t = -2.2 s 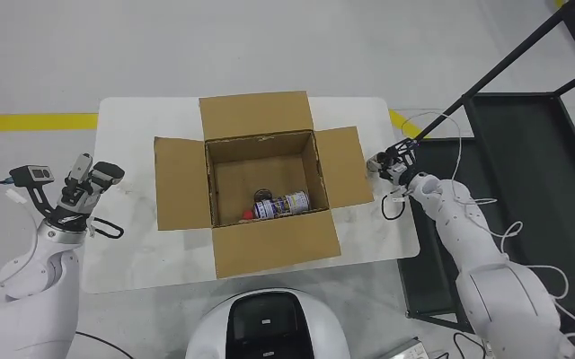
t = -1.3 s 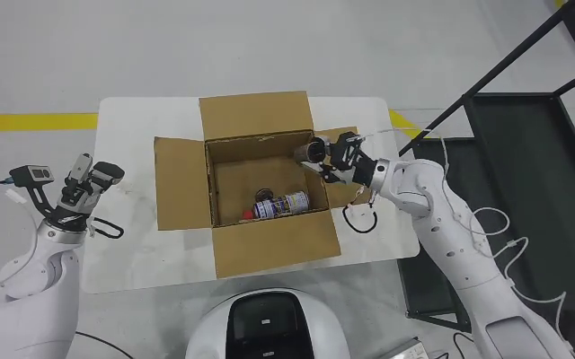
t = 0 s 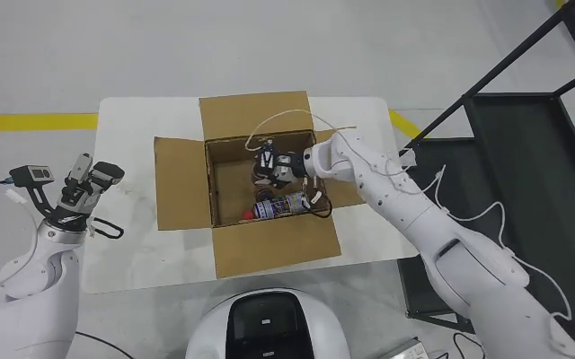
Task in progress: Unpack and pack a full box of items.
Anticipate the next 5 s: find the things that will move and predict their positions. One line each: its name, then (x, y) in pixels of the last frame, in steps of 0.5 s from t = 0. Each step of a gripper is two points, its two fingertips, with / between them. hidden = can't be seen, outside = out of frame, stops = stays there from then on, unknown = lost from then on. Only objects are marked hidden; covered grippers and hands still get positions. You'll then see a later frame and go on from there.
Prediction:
small brown can: (261, 176) (259, 180) (274, 185) (278, 186) (278, 186) (278, 186) (278, 186) (273, 187) stops
robot's left gripper: (116, 161)/(85, 157) (116, 161)/(85, 157) (122, 162)/(102, 153) (156, 160)/(139, 151) (181, 154)/(157, 142) (223, 158)/(211, 145) (235, 163)/(243, 164) (234, 164)/(246, 168) (222, 156)/(231, 157) (217, 157)/(227, 159) (168, 129)/(150, 122)
robot's right gripper: (256, 184)/(257, 169) (251, 184)/(252, 169) (252, 190)/(254, 142) (281, 196)/(286, 141) (285, 198)/(291, 143) (327, 178)/(337, 140) (357, 167)/(373, 150) (341, 173)/(341, 149) (299, 201)/(296, 170) (286, 192)/(287, 159) (317, 202)/(314, 172)

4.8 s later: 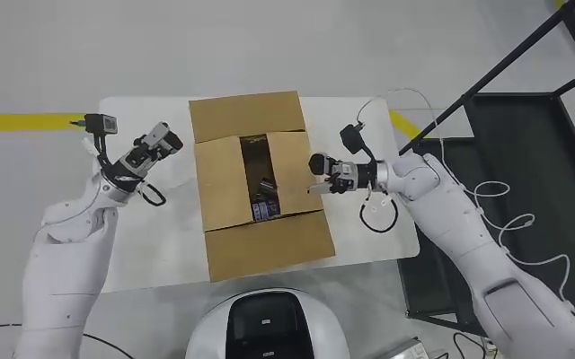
robot's left gripper: (179, 132)/(165, 127) (168, 129)/(149, 122) (156, 113)/(147, 100) (168, 104)/(170, 84) (184, 99)/(180, 78) (191, 107)/(175, 89) (179, 115)/(179, 91) (197, 115)/(196, 90) (202, 116)/(190, 96) (214, 139)/(203, 128) (216, 157)/(210, 153)
robot's right gripper: (309, 193)/(307, 162) (317, 202)/(314, 172) (331, 195)/(327, 183) (343, 221)/(340, 219) (329, 241)/(321, 242) (332, 216)/(308, 219) (312, 204)/(297, 200) (310, 200)/(295, 196) (308, 197)/(296, 192) (306, 187)/(298, 181) (300, 167)/(298, 166)

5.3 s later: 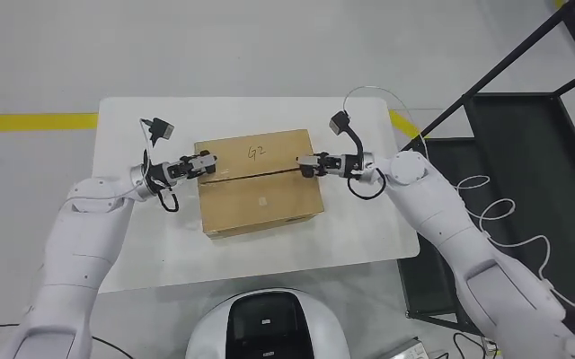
robot's left gripper: (217, 160)/(214, 159) (215, 160)/(210, 164) (196, 157)/(175, 161) (184, 157)/(157, 161) (184, 157)/(157, 161) (182, 179)/(158, 174) (185, 176)/(152, 166) (177, 186)/(141, 180) (178, 197)/(153, 191) (178, 197)/(152, 191) (184, 209)/(163, 199)
robot's right gripper: (298, 159)/(300, 165) (293, 154)/(298, 163) (285, 155)/(293, 165) (284, 152)/(292, 163) (284, 152)/(292, 163) (284, 152)/(295, 163) (286, 154)/(296, 165) (286, 155)/(297, 165) (289, 156)/(300, 165) (296, 150)/(305, 159) (290, 154)/(303, 166)

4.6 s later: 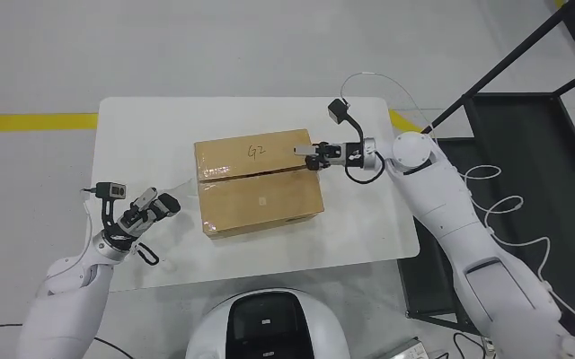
clear tape strip: (179, 190) (179, 190) (179, 190) (179, 190) (179, 190) (179, 190) (179, 187) (181, 181) (182, 174) (201, 176) (218, 178)
robot's left gripper: (178, 197)/(152, 191) (184, 213)/(165, 203) (182, 214)/(160, 202) (182, 214)/(160, 202) (181, 208)/(156, 192) (185, 200)/(156, 180) (181, 192)/(159, 177) (168, 182)/(167, 181) (192, 170)/(191, 170) (219, 171)/(218, 171) (237, 176)/(237, 176)

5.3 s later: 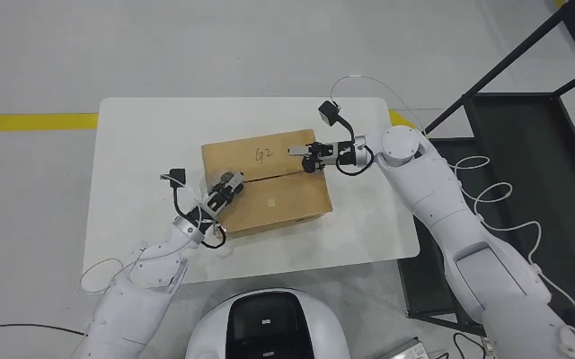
robot's left gripper: (237, 179)/(243, 175) (237, 180)/(253, 176) (248, 173)/(266, 172) (218, 200)/(217, 202) (161, 205)/(135, 207) (186, 199)/(168, 188) (202, 189)/(184, 178) (206, 189)/(184, 187) (121, 199)/(79, 202) (93, 201)/(48, 203) (93, 201)/(48, 203)
robot's right gripper: (289, 150)/(302, 163) (289, 150)/(302, 163) (289, 150)/(302, 163) (289, 150)/(302, 163) (289, 150)/(302, 163) (289, 150)/(302, 163) (289, 150)/(302, 163) (289, 150)/(302, 163) (289, 150)/(302, 163) (289, 150)/(302, 163) (258, 168)/(279, 159)

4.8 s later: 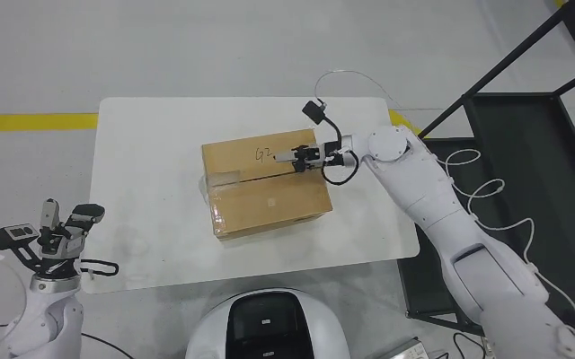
clear tape strip: (219, 181) (219, 180) (218, 180) (218, 179) (219, 179) (219, 180) (219, 180) (217, 179) (217, 177) (217, 170) (217, 168)
robot's right gripper: (275, 157)/(293, 162) (244, 178)/(265, 154) (240, 182)/(263, 149) (232, 191)/(255, 150) (216, 198)/(243, 152) (216, 188)/(249, 144) (219, 189)/(252, 144) (222, 181)/(258, 139) (228, 170)/(268, 132) (237, 171)/(280, 137) (224, 178)/(264, 140)

